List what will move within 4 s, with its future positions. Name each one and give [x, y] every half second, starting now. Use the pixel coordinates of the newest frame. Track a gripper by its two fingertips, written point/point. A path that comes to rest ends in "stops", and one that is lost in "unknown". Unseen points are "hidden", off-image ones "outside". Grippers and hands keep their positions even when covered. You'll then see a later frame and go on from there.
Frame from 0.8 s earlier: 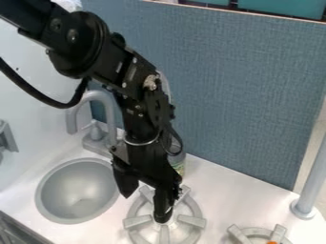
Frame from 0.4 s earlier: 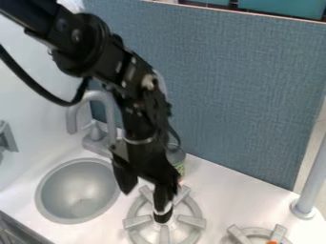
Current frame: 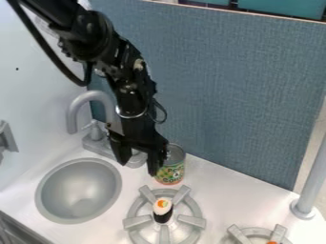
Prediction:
peas and carrots can: [169, 164] [169, 164] [169, 164] [169, 164] [177, 166] [195, 171] [214, 176] [212, 173] [212, 173]
black robot gripper: [123, 164]/[152, 175] [115, 152]/[142, 163] [110, 145]/[135, 156] [109, 145]/[134, 156] [123, 150]/[146, 163] [157, 164]/[180, 178] [191, 177]/[214, 194] [190, 167]/[216, 184] [175, 163]/[204, 180]

